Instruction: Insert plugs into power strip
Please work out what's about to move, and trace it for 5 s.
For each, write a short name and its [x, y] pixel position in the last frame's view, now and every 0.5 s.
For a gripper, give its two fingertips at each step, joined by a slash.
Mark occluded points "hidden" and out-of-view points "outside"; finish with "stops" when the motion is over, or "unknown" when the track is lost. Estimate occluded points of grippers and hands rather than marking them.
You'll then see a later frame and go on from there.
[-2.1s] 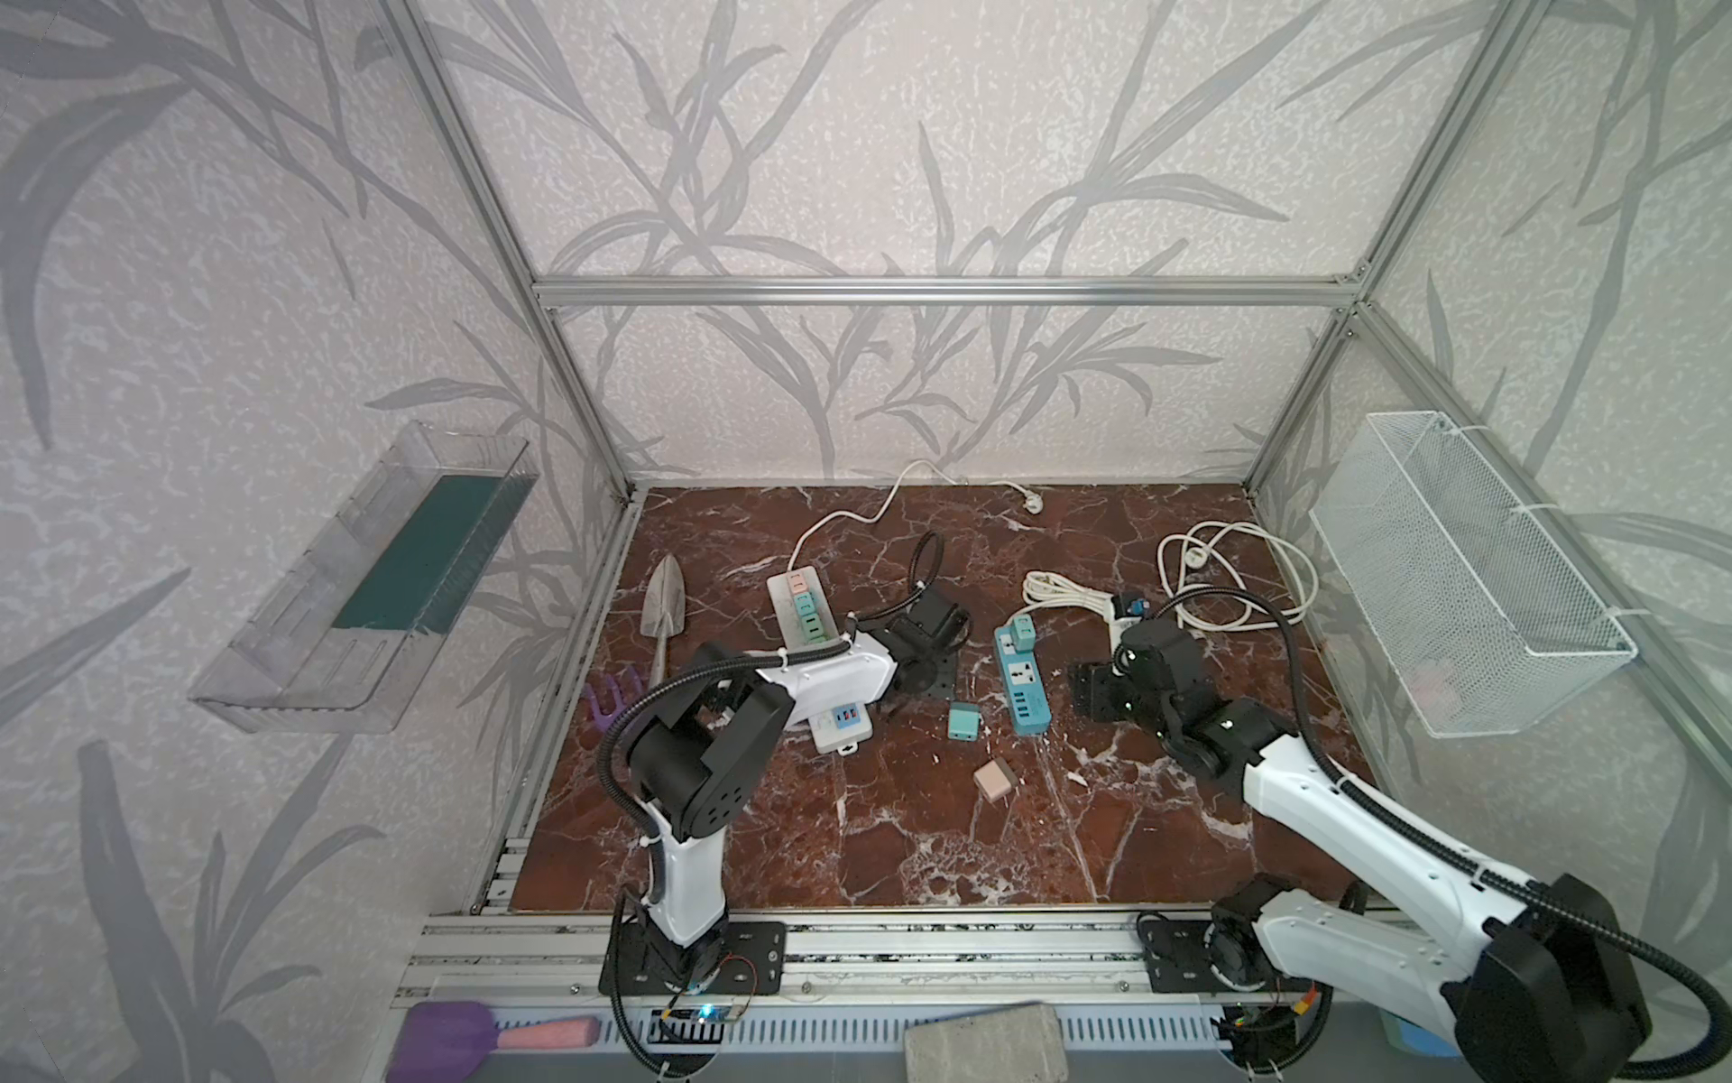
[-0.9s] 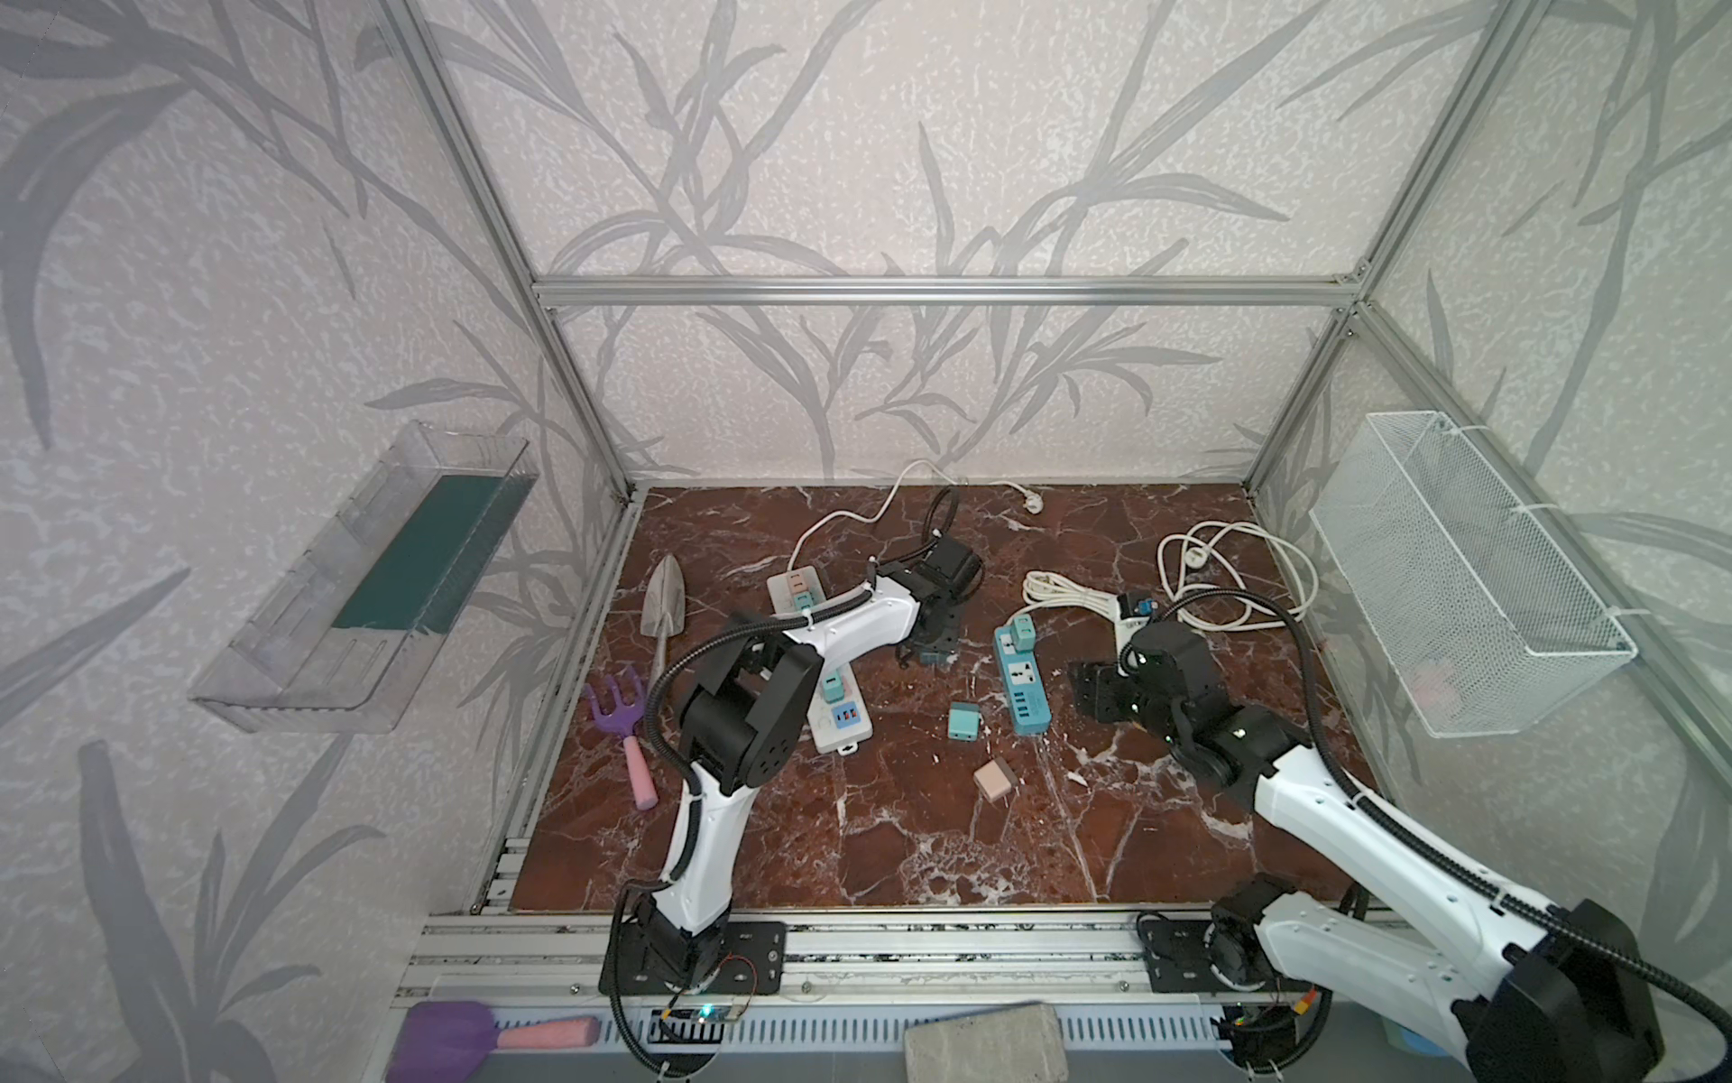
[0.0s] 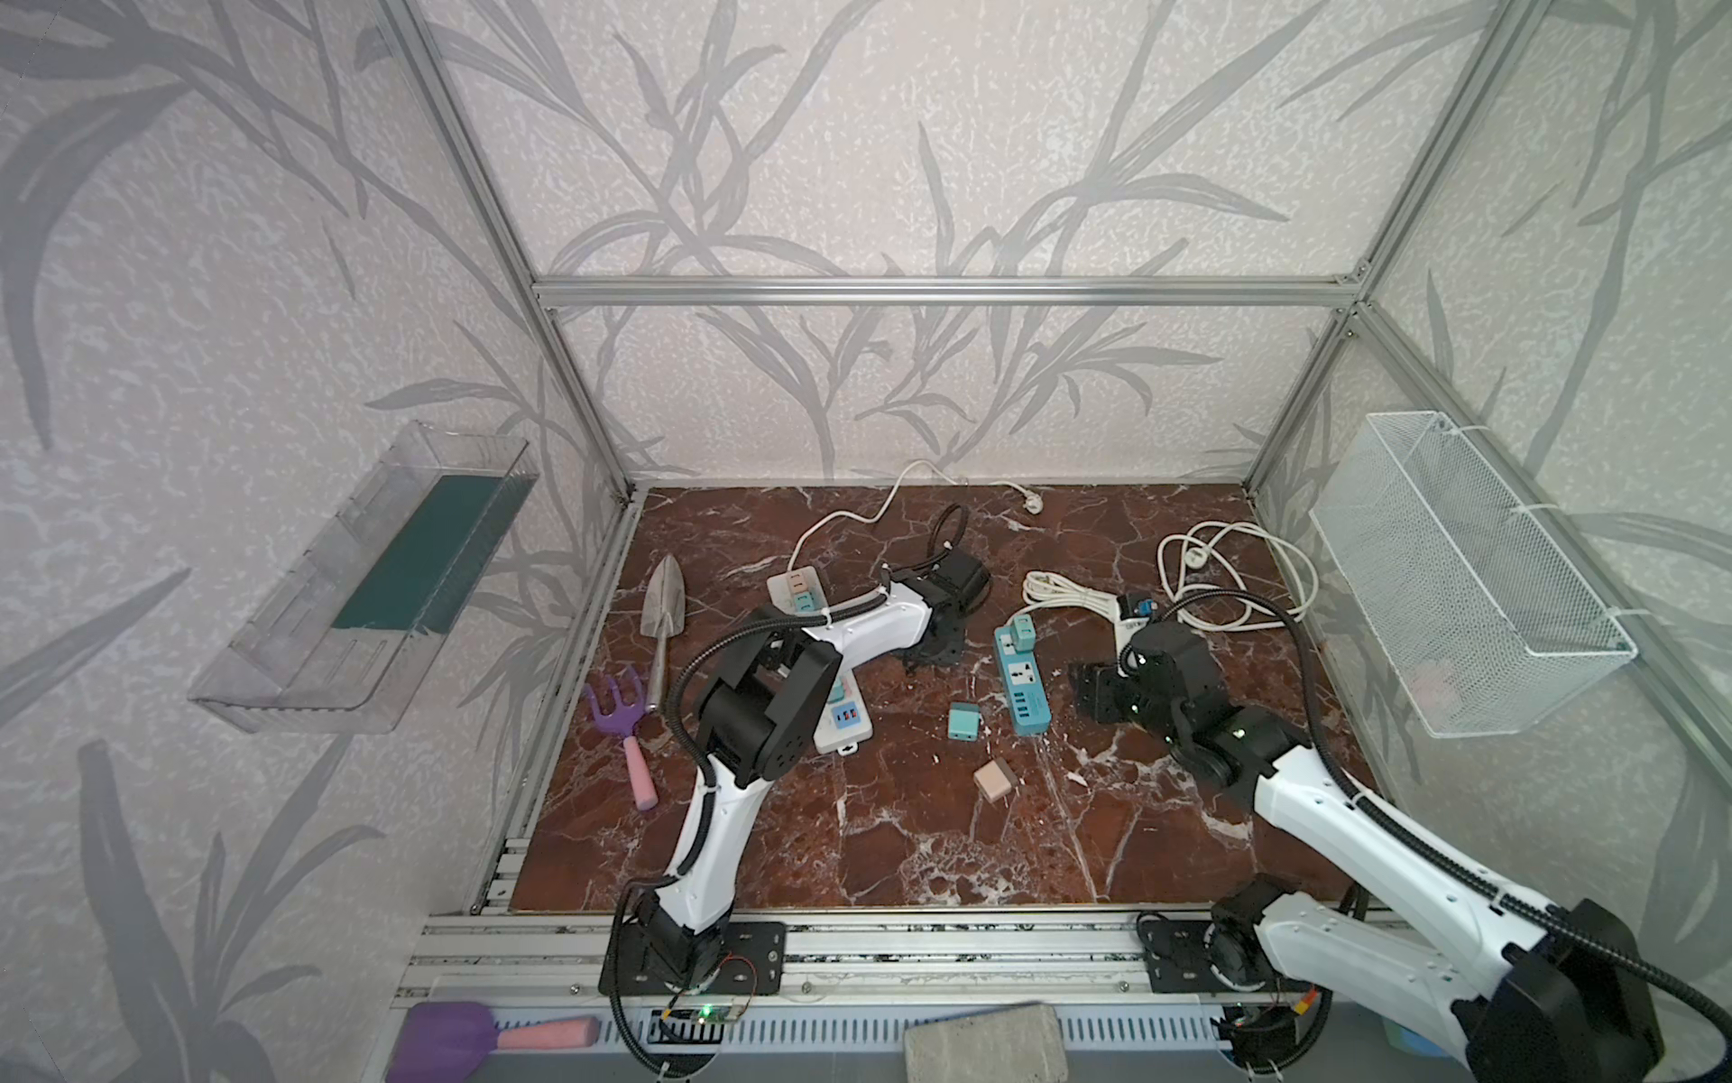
teal plug adapter: hidden hidden [1018, 688] [1026, 688] [1031, 676] [1042, 660] [1050, 667] [1038, 660] [1030, 654] [1025, 649] hidden
robot's left gripper: [916, 647]/[941, 651] [929, 661]/[953, 669] [1012, 676]/[1031, 698] [1022, 673]/[1040, 697] [1020, 678]/[1038, 702] [965, 656]/[1003, 687] [902, 626]/[946, 632] [883, 659]/[924, 657] stops
robot's right gripper: [1068, 667]/[1118, 663] [1063, 674]/[1100, 670] [1040, 668]/[1072, 657] [1018, 690]/[1048, 681] [1013, 690]/[1027, 685] [1039, 658]/[1056, 653] [1043, 676]/[1059, 672] [1032, 667]/[1049, 664] [1029, 660]/[1045, 657] stops

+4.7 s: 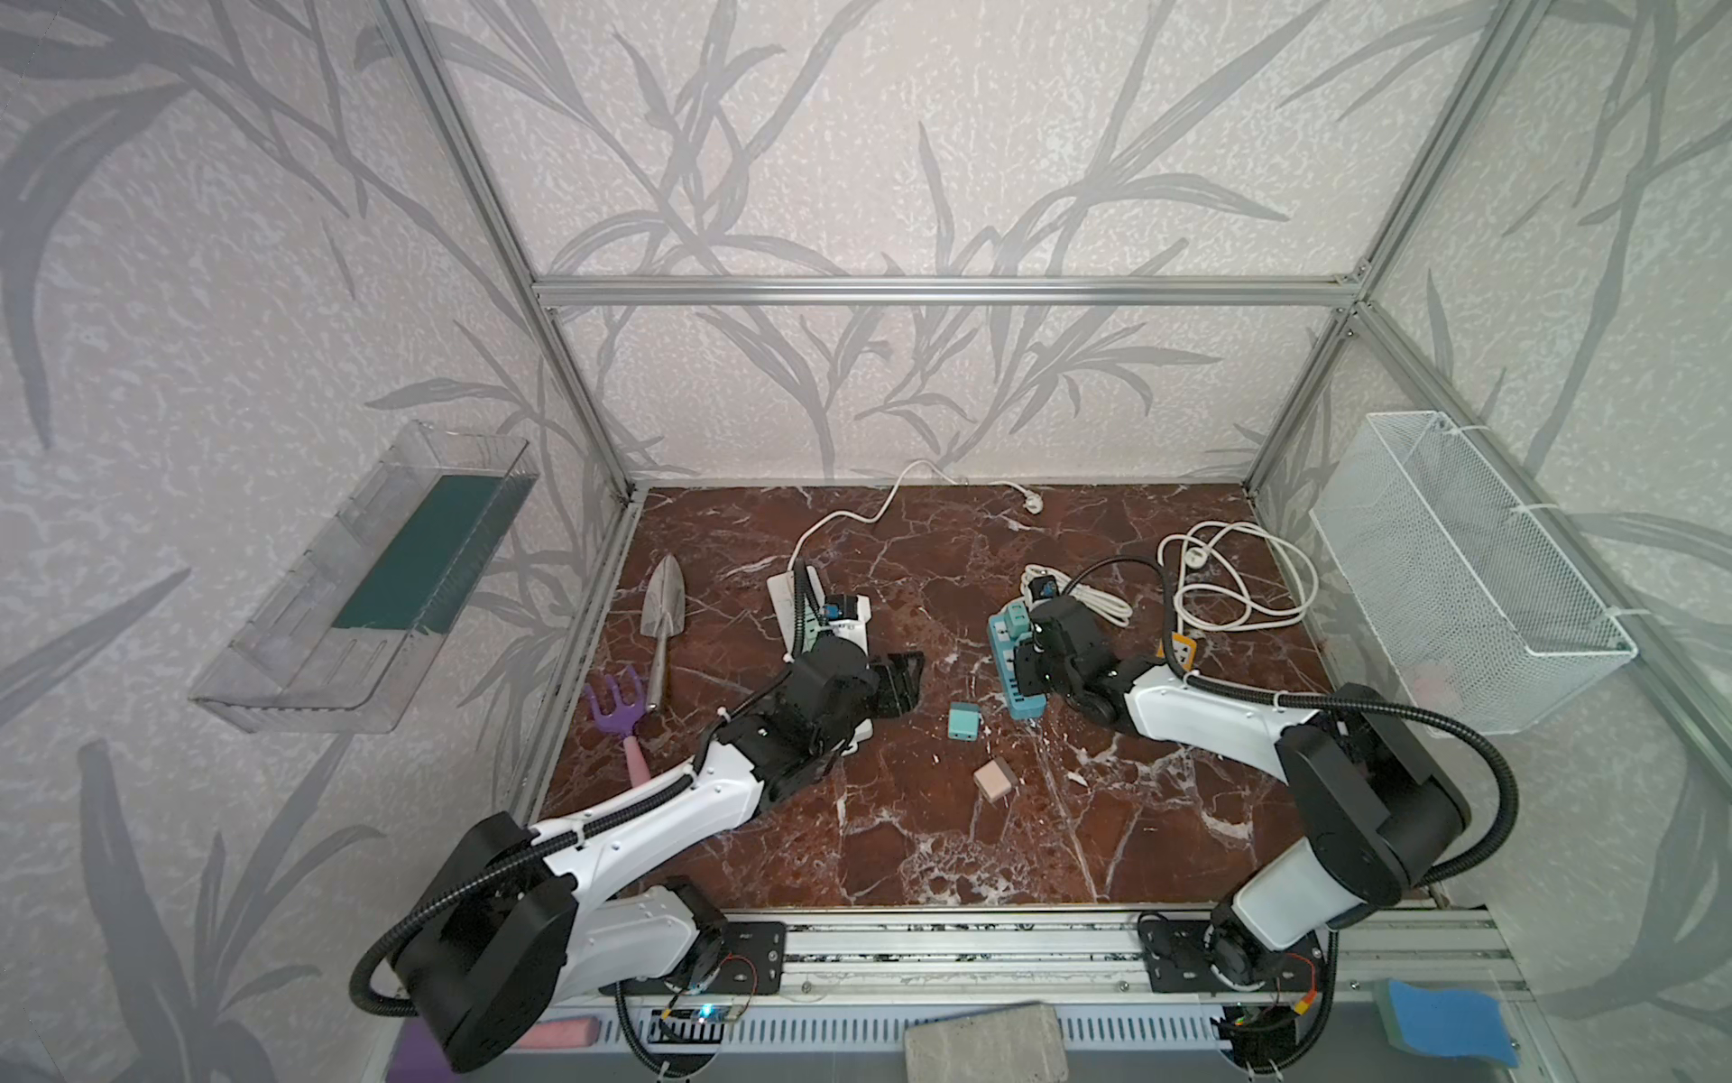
teal plug adapter: [1023, 647] hidden hidden hidden hidden [1026, 658] [1026, 658] [1026, 658] [1026, 658] [1016, 636] [993, 620]
blue power strip: [1015, 666] [1013, 662] [1015, 671] [1018, 674] [1018, 674] [1018, 674] [1018, 674] [1018, 674] [1018, 674] [1008, 654] [980, 642]
robot's right gripper: [1018, 655]/[1034, 652] [1016, 653]/[1033, 651] [1007, 666]/[1043, 658] [1018, 641]/[1046, 635] [1027, 637]/[1046, 633] [1027, 642]/[1043, 639] [1027, 639]/[1041, 638] [1038, 646]/[1060, 645] [1040, 737]/[1067, 737] [1031, 691]/[1057, 695] [1000, 632]/[1022, 638]

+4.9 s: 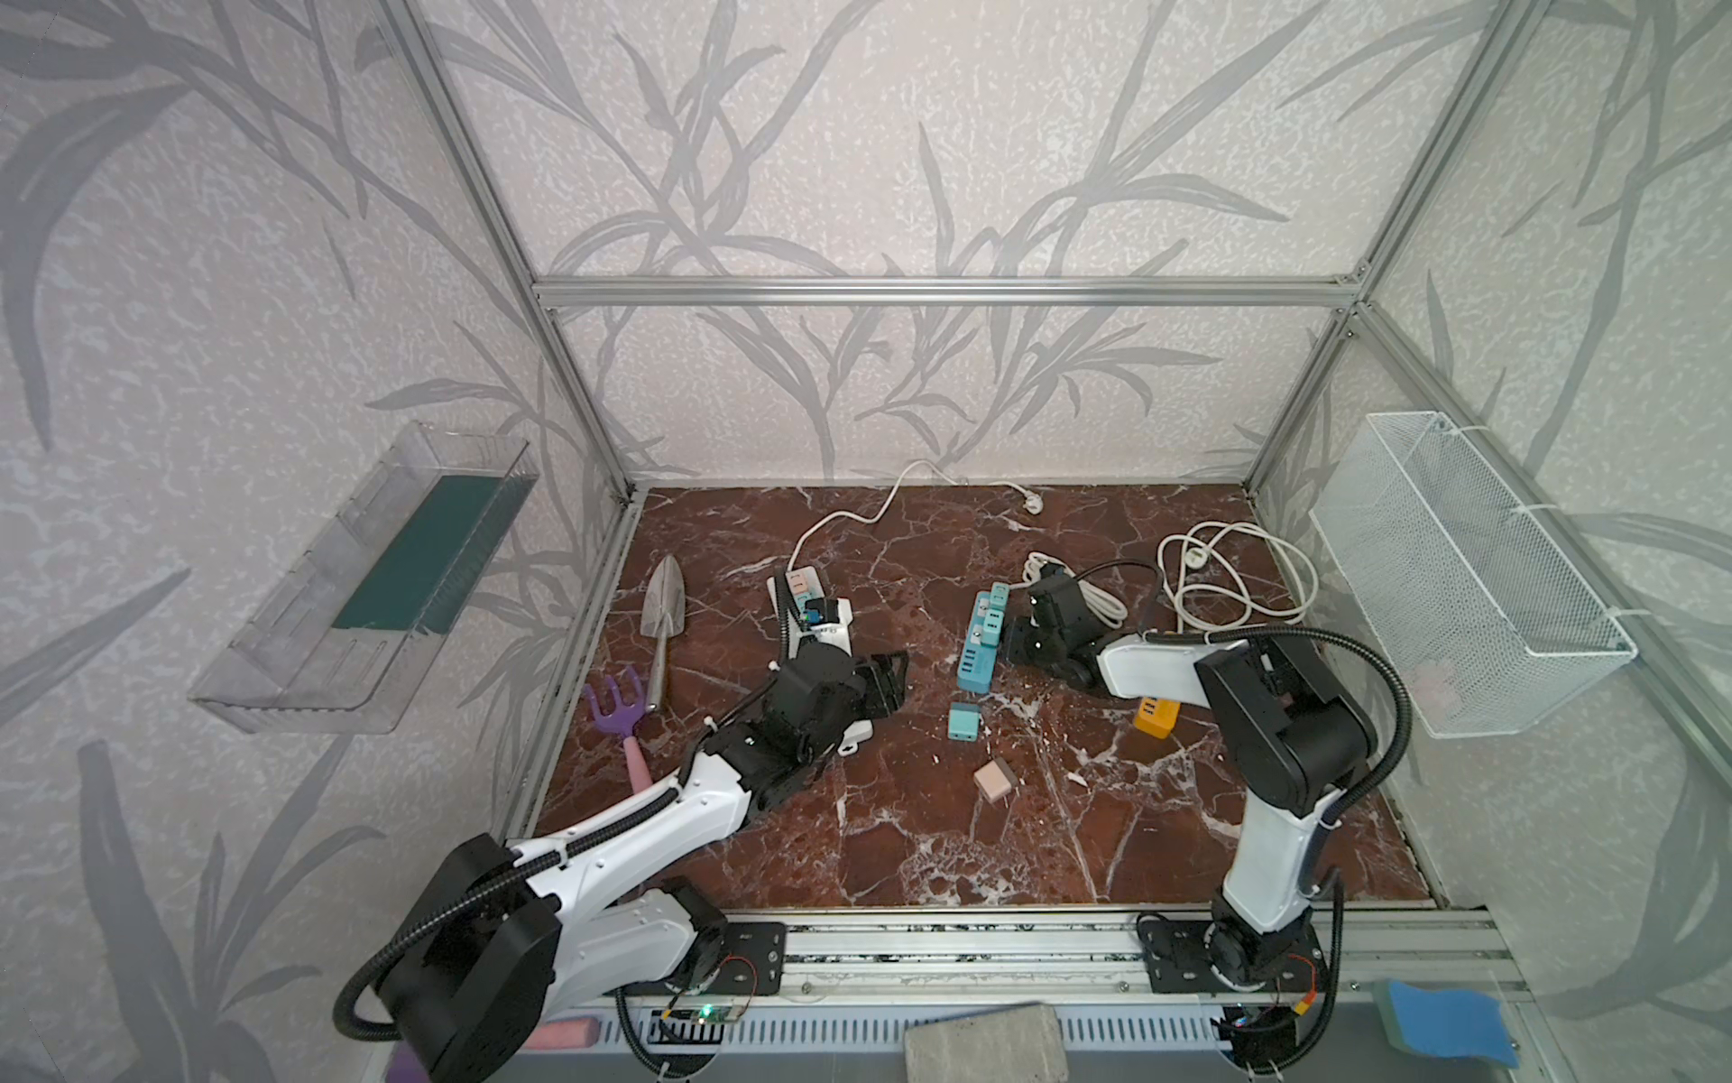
orange power strip: [1166, 685] [1166, 685] [1166, 685] [1166, 685] [1151, 691] [1106, 708] [1088, 717] stops
robot's left gripper: [866, 661]/[904, 655] [872, 662]/[908, 656] [887, 662]/[920, 656] [889, 663]/[922, 657] [889, 663]/[922, 658] [892, 664]/[924, 658] [924, 695]/[960, 700] [942, 698]/[981, 711] [947, 713]/[976, 724] [920, 726]/[944, 731] [905, 751]/[953, 751]
robot's right gripper: [1000, 634]/[1023, 639] [1036, 639]/[1069, 645] [1150, 649]/[1210, 676] [1138, 653]/[1198, 677] [1137, 674]/[1169, 687] [1078, 709]/[1111, 718] [1072, 701]/[1125, 713] [1083, 705]/[1137, 713] stops

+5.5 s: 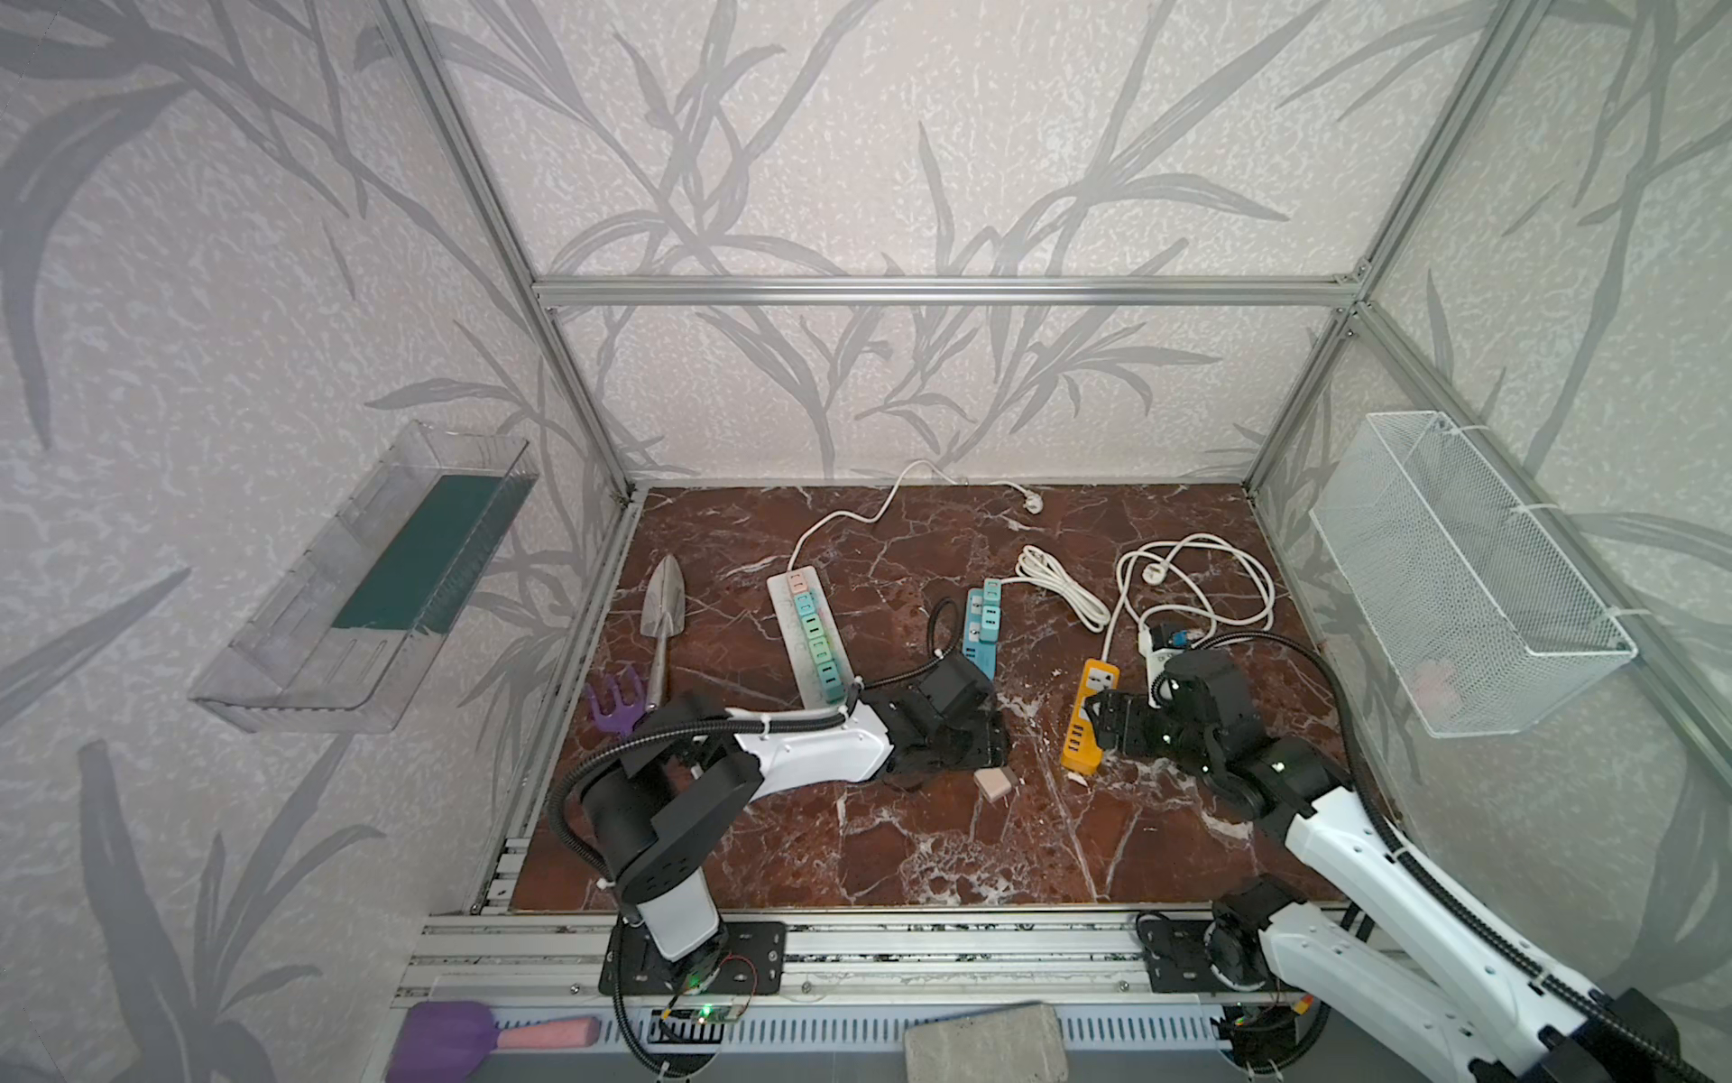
robot's left gripper: [960, 749]/[1008, 744] [973, 710]/[1022, 715] [934, 689]/[970, 718] [942, 717]/[970, 750] [947, 705]/[975, 737] [958, 684]/[989, 713] [955, 711]/[985, 739] [957, 747]/[990, 772] [953, 712]/[991, 737] stops

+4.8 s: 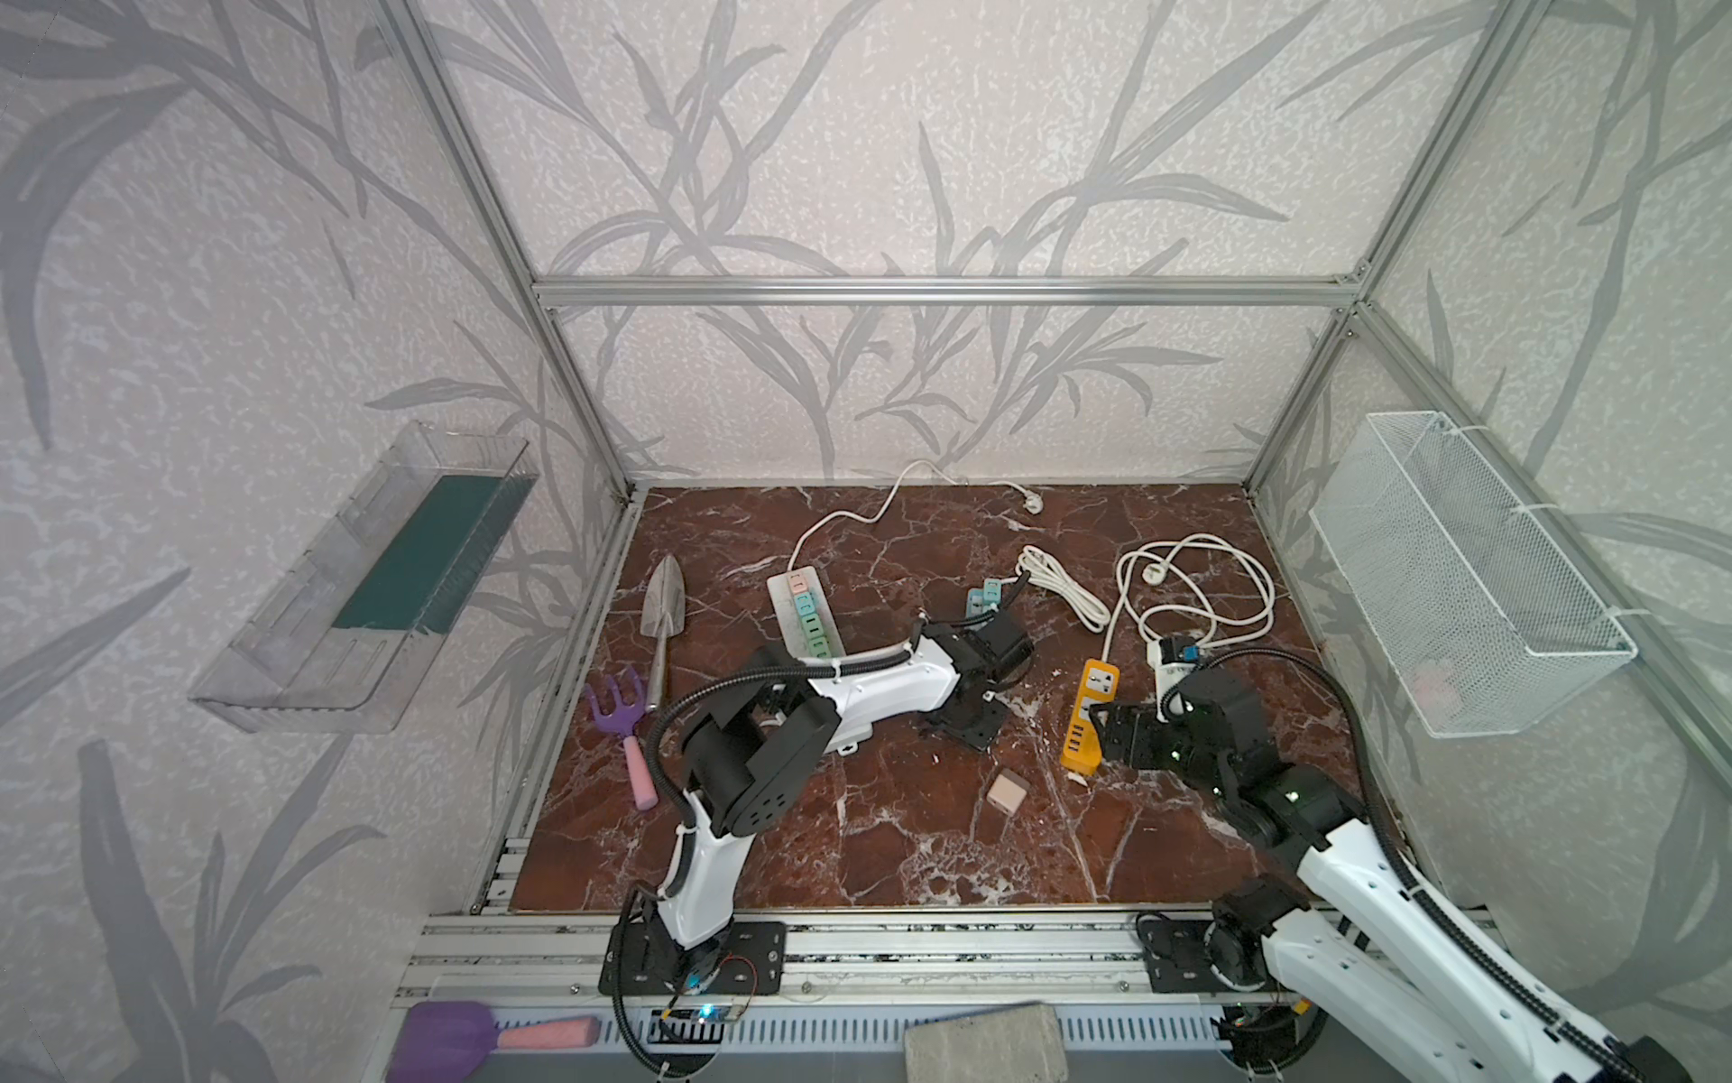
robot's left gripper: [953, 721]/[984, 739] [953, 728]/[976, 743] [1007, 715]/[1026, 737] [1034, 709]/[1050, 735] [1036, 710]/[1051, 736] [1035, 709]/[1050, 736] [1001, 692]/[1033, 734] [960, 663]/[1003, 689] [945, 681]/[989, 704] stops
robot's right gripper: [1092, 710]/[1146, 711] [1092, 711]/[1144, 713] [1089, 698]/[1098, 697] [1038, 714]/[1072, 705] [1027, 709]/[1046, 704] [1026, 708]/[1041, 704] [1049, 689]/[1066, 686] [1096, 648]/[1116, 651] stops

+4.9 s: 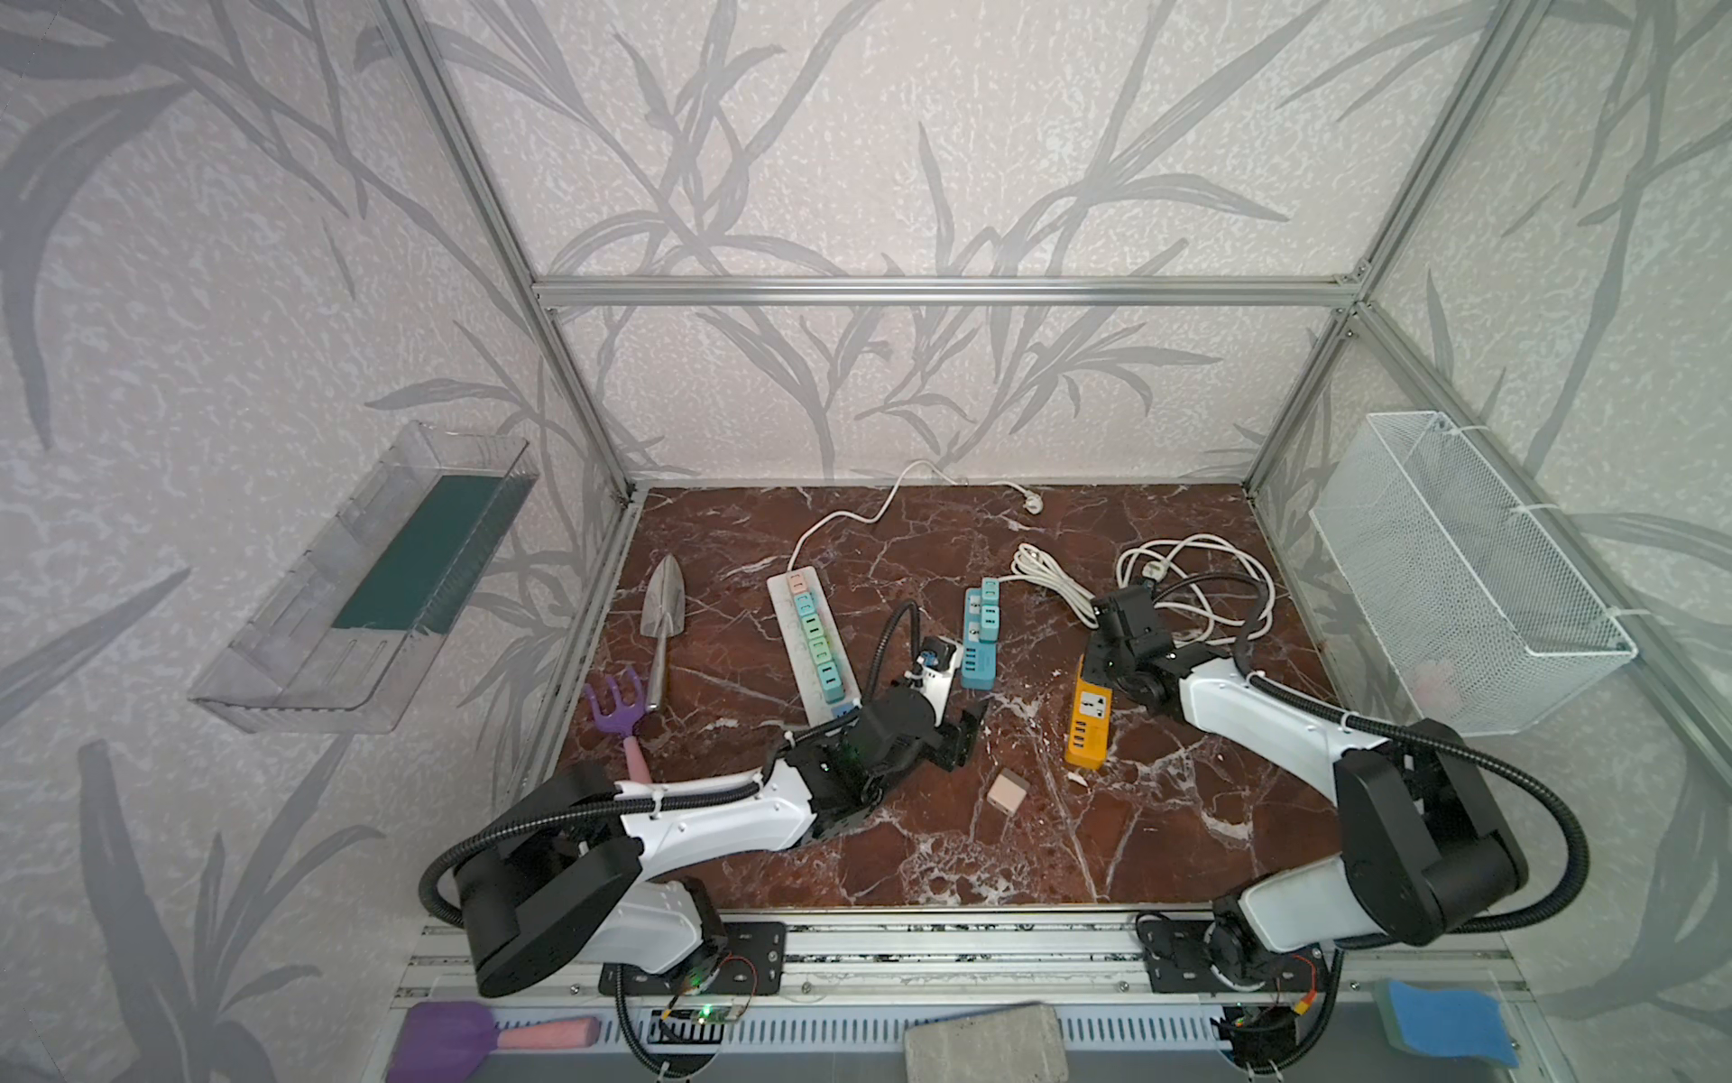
pink plug adapter: [1004, 793] [1004, 793] [1004, 793] hidden hidden hidden hidden hidden hidden hidden [928, 753]
robot's left gripper: [940, 680]/[984, 702] [936, 682]/[985, 707] [948, 687]/[992, 711] [975, 762]/[1011, 800] [989, 751]/[1030, 795] [945, 725]/[983, 749] [915, 711]/[961, 730] [925, 772]/[957, 790] [948, 794]/[950, 795] [964, 728]/[965, 729] [921, 701]/[922, 701]
robot's right gripper: [1098, 657]/[1116, 662] [1095, 660]/[1114, 664] [1097, 646]/[1140, 654] [1108, 683]/[1151, 688] stops

